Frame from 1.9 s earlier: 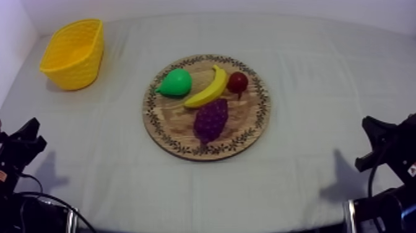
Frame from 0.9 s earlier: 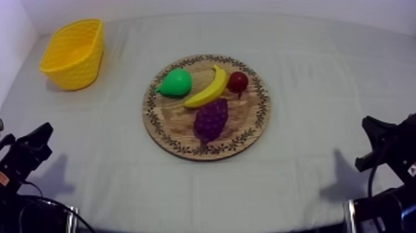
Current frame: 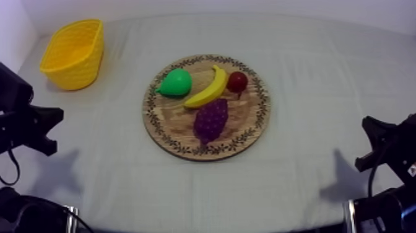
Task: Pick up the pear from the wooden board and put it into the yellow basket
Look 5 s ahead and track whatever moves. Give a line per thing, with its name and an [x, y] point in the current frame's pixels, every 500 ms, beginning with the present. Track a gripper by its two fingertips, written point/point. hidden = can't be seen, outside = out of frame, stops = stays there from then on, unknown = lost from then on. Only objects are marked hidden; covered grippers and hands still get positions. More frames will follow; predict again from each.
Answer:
robot's left gripper: [61, 116]/[61, 116] [76, 75]/[76, 75] [102, 51]/[102, 51] [133, 37]/[133, 37] [142, 34]/[142, 34] [144, 26]/[148, 37] [143, 30]/[154, 53] [152, 49]/[166, 74] [165, 67]/[177, 91] [168, 80]/[180, 101] [172, 84]/[183, 101]

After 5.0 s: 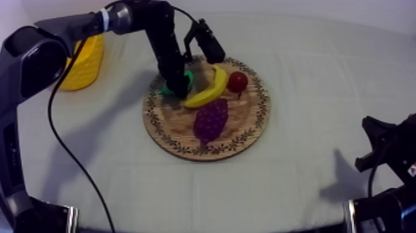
green toy pear: [178, 83] [180, 76] [167, 44] [141, 18] [94, 9] [61, 11] [54, 14] [56, 24] [66, 43] [75, 51] [78, 57]
robot's left gripper: [172, 84]/[183, 101] [176, 77]/[187, 96] [170, 52]/[182, 72] [134, 19]/[151, 36] [87, 10]/[105, 21] [45, 12]/[66, 12] [38, 12]/[59, 7] [49, 32]/[70, 29] [63, 52]/[81, 49] [64, 59]/[89, 56] [56, 56]/[84, 53]

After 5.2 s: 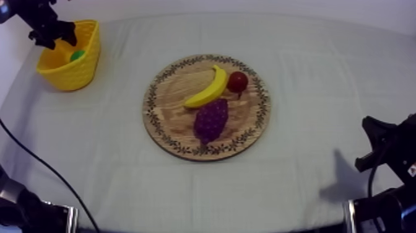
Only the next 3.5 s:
robot's left gripper: [53, 50]/[77, 47] [47, 46]/[62, 44] [37, 48]/[48, 48] [29, 62]/[35, 63] [30, 93]/[31, 93] [39, 121]/[40, 121] [41, 127]/[41, 127] [37, 123]/[37, 123]

